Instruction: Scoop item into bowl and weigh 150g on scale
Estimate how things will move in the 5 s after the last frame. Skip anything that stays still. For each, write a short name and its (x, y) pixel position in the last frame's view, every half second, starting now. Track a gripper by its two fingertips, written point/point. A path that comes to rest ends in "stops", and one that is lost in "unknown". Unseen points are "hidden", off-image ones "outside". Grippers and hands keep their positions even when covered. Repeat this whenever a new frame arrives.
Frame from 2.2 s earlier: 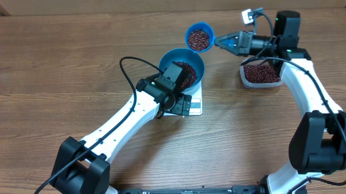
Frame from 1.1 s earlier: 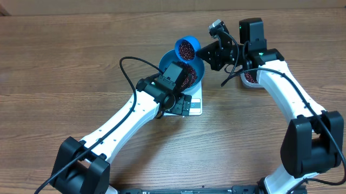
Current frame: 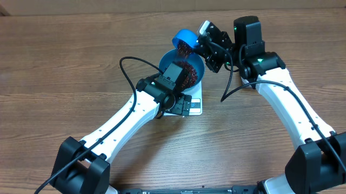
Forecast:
blue measuring scoop: (191, 43) (193, 37) (191, 40) (195, 45) (229, 36) (273, 50) (277, 67) (266, 71) (264, 71) (263, 69) (266, 63)
robot's right gripper: (195, 48)/(195, 48) (199, 44)/(199, 44) (197, 47)/(197, 47) (197, 49)/(197, 49) (234, 39)/(234, 39) (276, 51)/(276, 51) (275, 64)/(275, 64) (264, 67)/(264, 67) (260, 69)/(260, 69) (255, 70)/(255, 70) (270, 70)/(270, 70)

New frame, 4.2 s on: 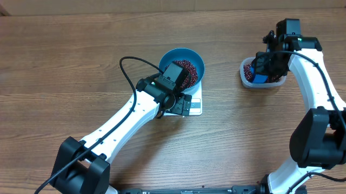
blue measuring scoop: (262, 72) (265, 67) (268, 61) (245, 54) (206, 47) (196, 42) stops
robot's right gripper: (257, 70)/(257, 70) (259, 71)/(259, 71) (271, 63)/(271, 63) (256, 51)/(256, 51) (210, 47)/(210, 47) (195, 45)/(195, 45) stops

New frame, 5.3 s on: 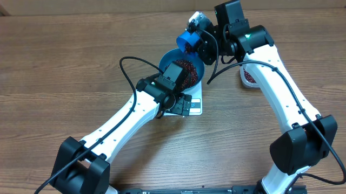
blue measuring scoop: (193, 42) (193, 43) (194, 43) (194, 44) (194, 43) (194, 43) (193, 43) (193, 44) (217, 34) (236, 47) (255, 59)
robot's right gripper: (195, 47)/(195, 47) (197, 48)/(197, 48) (197, 48)/(197, 48) (195, 49)/(195, 49) (195, 50)/(195, 50) (196, 47)/(196, 47) (195, 48)/(195, 47) (195, 47)/(195, 47) (224, 35)/(224, 35) (272, 45)/(272, 45) (271, 64)/(271, 64)

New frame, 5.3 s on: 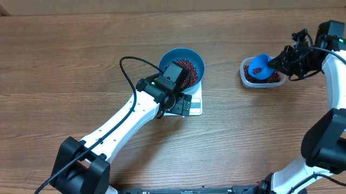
blue measuring scoop: (266, 66) (265, 69) (269, 74) stops
robot's right gripper: (269, 65)/(269, 65) (264, 65)/(269, 68) (265, 60)/(286, 70) (274, 56)/(298, 66) stops

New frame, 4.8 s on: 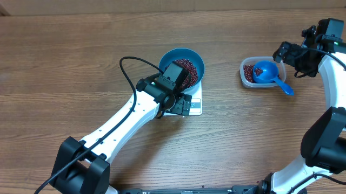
robot's right gripper: (275, 56)/(298, 66) (282, 48)/(308, 58) (290, 41)/(318, 51) (253, 40)/(282, 43) (243, 82)/(269, 85) (231, 129)/(255, 130) (232, 133)/(256, 133) (243, 105)/(268, 108) (237, 114)/(260, 115) (238, 119)/(261, 121) (244, 112)/(270, 110)

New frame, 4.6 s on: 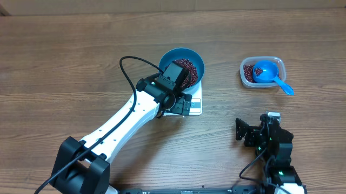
robot's left gripper: (159, 103)/(185, 107) (159, 103)/(185, 107) (159, 103)/(185, 107) (159, 103)/(185, 107) (159, 103)/(185, 107) (148, 88)/(178, 94) (111, 93)/(139, 91) (106, 105)/(131, 105) (98, 113)/(126, 114) (95, 113)/(124, 115) (95, 113)/(124, 115)
robot's right gripper: (238, 120)/(262, 121) (245, 110)/(272, 108) (249, 108)/(278, 106) stops

